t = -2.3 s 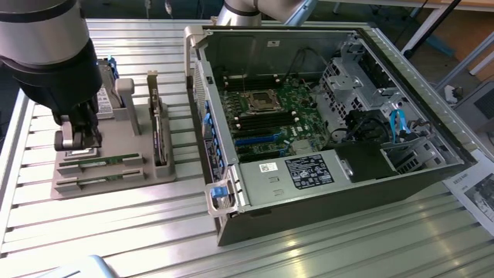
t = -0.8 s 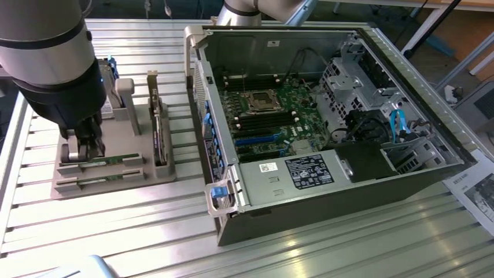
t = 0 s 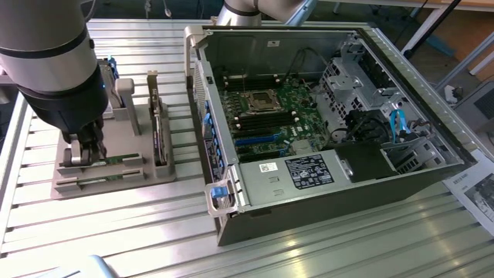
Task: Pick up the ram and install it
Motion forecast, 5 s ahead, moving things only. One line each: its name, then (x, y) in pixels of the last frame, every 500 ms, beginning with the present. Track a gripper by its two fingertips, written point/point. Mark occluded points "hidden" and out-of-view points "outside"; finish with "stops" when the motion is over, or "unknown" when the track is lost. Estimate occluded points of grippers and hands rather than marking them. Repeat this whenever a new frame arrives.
gripper: (79, 163)/(79, 163) (80, 166)/(80, 166) (81, 168)/(81, 168) (83, 171)/(83, 171) (84, 172)/(84, 172) (85, 175)/(85, 175) (86, 178)/(86, 178) (87, 179)/(87, 179) stops

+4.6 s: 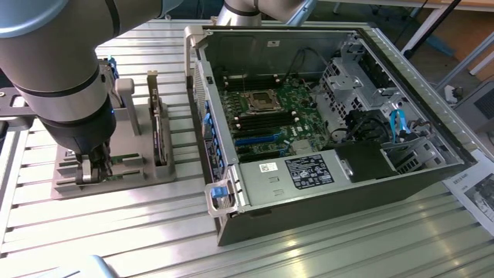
gripper: (89, 176)/(85, 183) (89, 176)/(85, 183) (89, 177)/(86, 183) (91, 178)/(88, 185) (92, 180)/(89, 187) (93, 180)/(90, 186) (94, 181)/(91, 188) stops

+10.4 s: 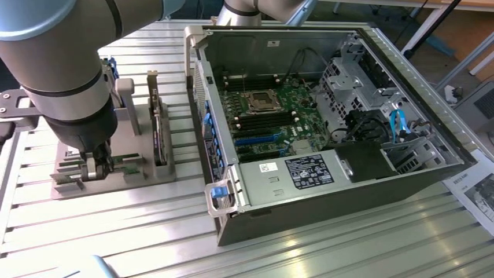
green RAM stick: (96, 172) (95, 169) (92, 166) (90, 163) (85, 157) (80, 150) (75, 142) (72, 137) (68, 132) (65, 127) (63, 125)
gripper: (91, 179)/(91, 180) (89, 176)/(89, 177) (87, 172)/(87, 173) (85, 168)/(84, 169) (82, 163)/(81, 164) (78, 156)/(77, 157) (73, 148)/(72, 149) (68, 139)/(67, 140) (64, 134)/(64, 135) (61, 128)/(60, 129) (58, 124)/(58, 125)

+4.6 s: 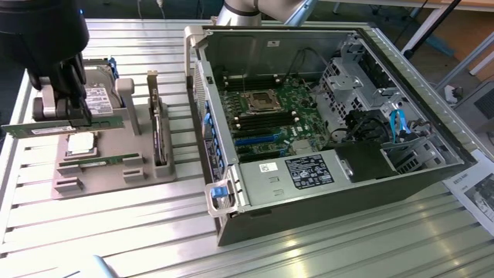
green RAM stick: (64, 126) (63, 125) (64, 123) (73, 123) (82, 122) (91, 121) (100, 120) (107, 118) (113, 116) (119, 114) (125, 111)
gripper: (60, 127)/(60, 128) (58, 124)/(58, 125) (59, 124)/(58, 125) (64, 124)/(63, 125) (72, 125)/(71, 125) (79, 125)/(79, 126) (86, 125)/(86, 125) (96, 124)/(96, 125) (102, 123)/(101, 124) (106, 122)/(105, 123) (109, 120)/(108, 121)

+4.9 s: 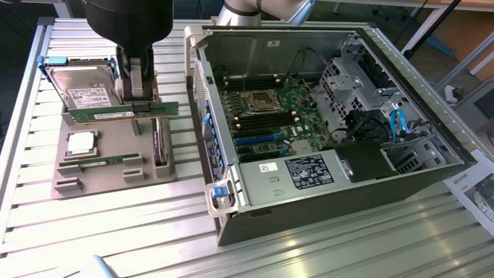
green RAM stick: (124, 112) (127, 109) (136, 106) (142, 105) (145, 104) (151, 104) (172, 102) (190, 101) (207, 100) (216, 99) (225, 98)
gripper: (108, 120)/(108, 121) (111, 117)/(110, 118) (116, 116)/(116, 116) (125, 115)/(125, 116) (126, 115)/(125, 116) (132, 115)/(132, 116) (144, 116)/(144, 117) (161, 117)/(161, 117) (176, 117)/(176, 118) (191, 118)/(191, 119) (200, 118)/(200, 119)

